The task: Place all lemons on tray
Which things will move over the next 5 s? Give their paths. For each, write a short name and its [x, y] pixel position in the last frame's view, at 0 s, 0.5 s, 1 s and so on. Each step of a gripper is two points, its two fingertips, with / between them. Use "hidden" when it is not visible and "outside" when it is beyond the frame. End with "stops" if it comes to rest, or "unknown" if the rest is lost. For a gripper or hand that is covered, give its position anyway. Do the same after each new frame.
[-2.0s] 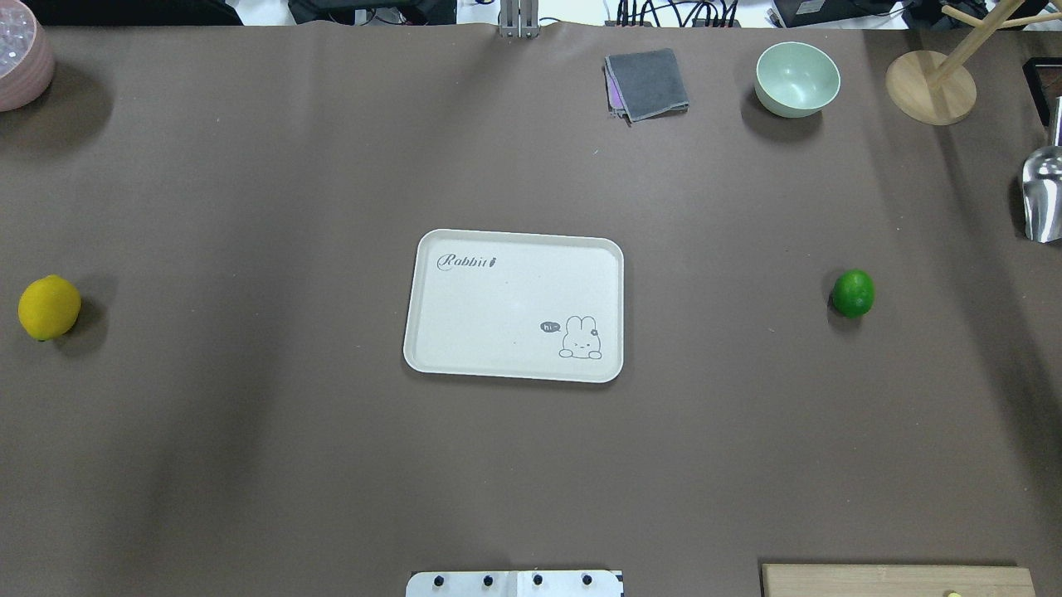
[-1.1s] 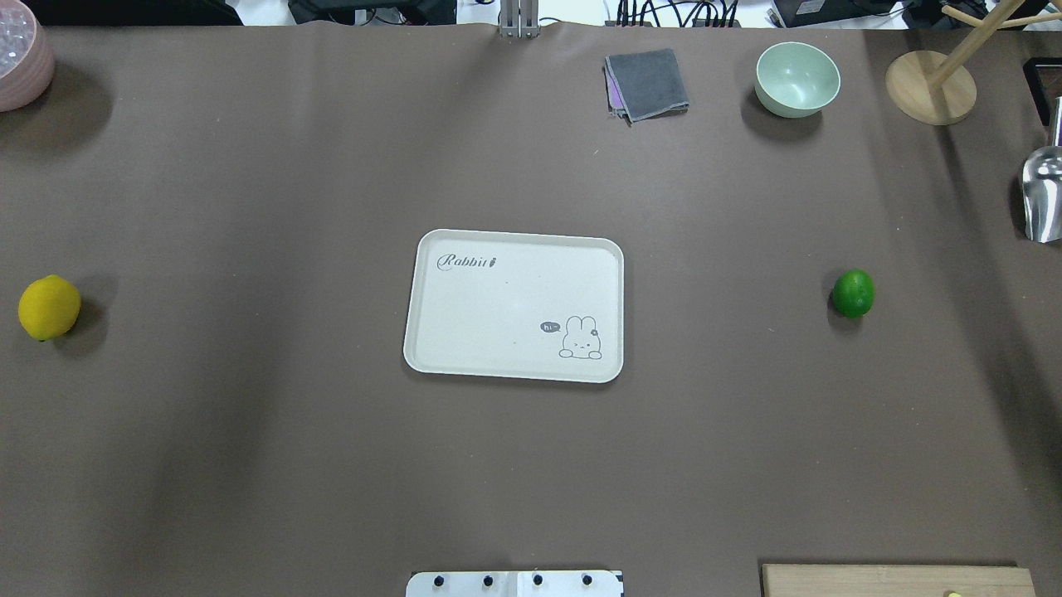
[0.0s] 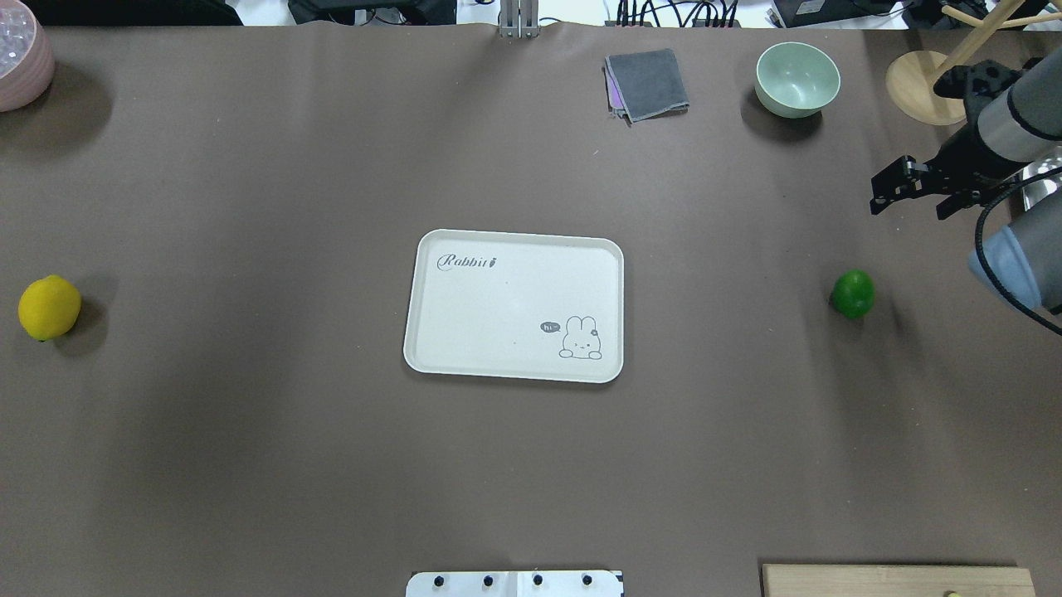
yellow lemon: [50, 308] [50, 308] [50, 308] [50, 308] [50, 308] [50, 308] [51, 306] [52, 291] [49, 242] [108, 180] [248, 181]
green lime: [853, 294] [853, 294] [853, 294] [853, 294] [854, 297] [854, 299] [851, 300] [839, 288] [806, 238] [744, 202] [677, 212]
robot's left gripper: outside outside outside/[8, 232] outside/[45, 255] [9, 297]/[70, 288] [15, 305]/[73, 301] [21, 306]/[72, 304] [37, 301]/[80, 298] [16, 263]/[66, 258] [73, 171]/[133, 165] [239, 184]/[295, 175]
robot's right gripper: [875, 210]/[937, 214] [819, 234]/[879, 236] [838, 248]/[898, 250] [833, 258]/[892, 261] [818, 272]/[875, 273] [831, 283]/[869, 283] [831, 291]/[862, 291] [828, 279]/[858, 280] [799, 228]/[829, 230] [720, 190]/[752, 191] [661, 197]/[694, 199]

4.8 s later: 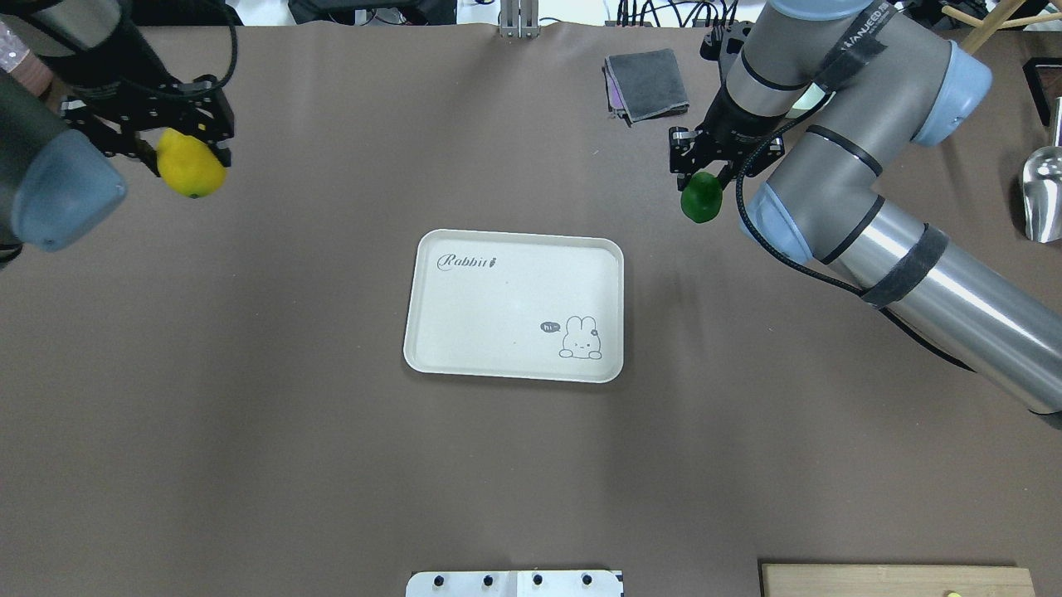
yellow lemon: [191, 163] [319, 204] [396, 250] [435, 283] [441, 297] stops
green lime: [702, 197] [646, 230] [604, 267] [587, 295] stops
robot's left gripper: [167, 169]/[226, 161] [302, 210]/[356, 202] [376, 255]/[426, 249] [414, 286]/[459, 278] [419, 304]/[463, 297] [412, 305]/[472, 294] [382, 259]/[443, 245] [259, 189]/[323, 174] [81, 212]/[149, 201] outside/[17, 283] outside
robot's right gripper: [682, 188]/[715, 190] [628, 220]/[662, 221] [586, 254]/[618, 255] [571, 286]/[603, 285] [565, 276]/[613, 274] [592, 219]/[652, 221] [674, 171]/[733, 175] [795, 184]/[854, 183] [930, 194]/[990, 189] [1047, 197]/outside outside

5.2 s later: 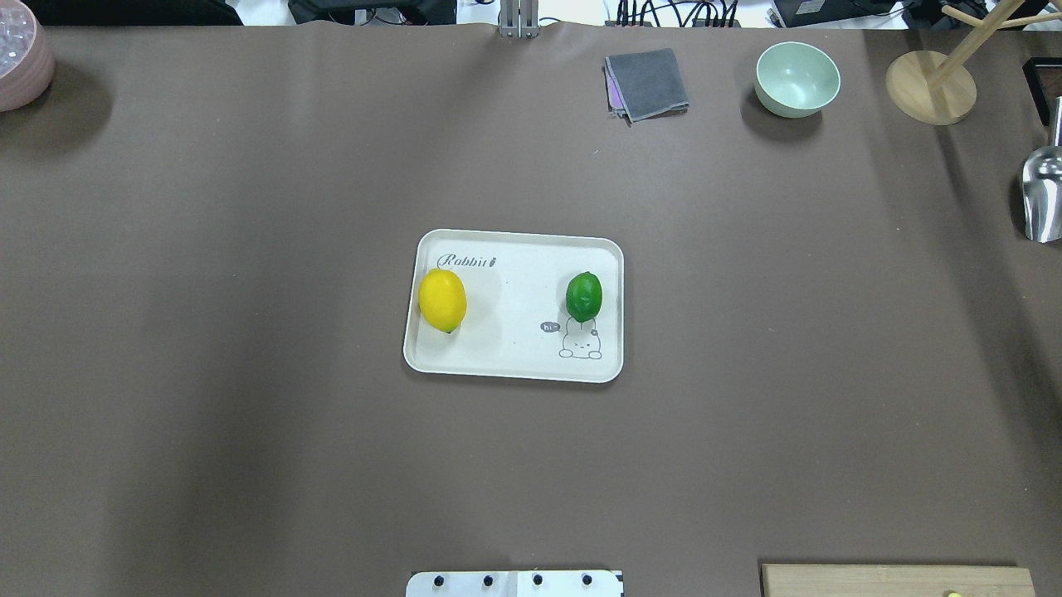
robot's left gripper: outside outside outside outside outside/[6, 202] outside/[63, 184] [60, 177]/[130, 161] outside/[50, 157] outside outside outside

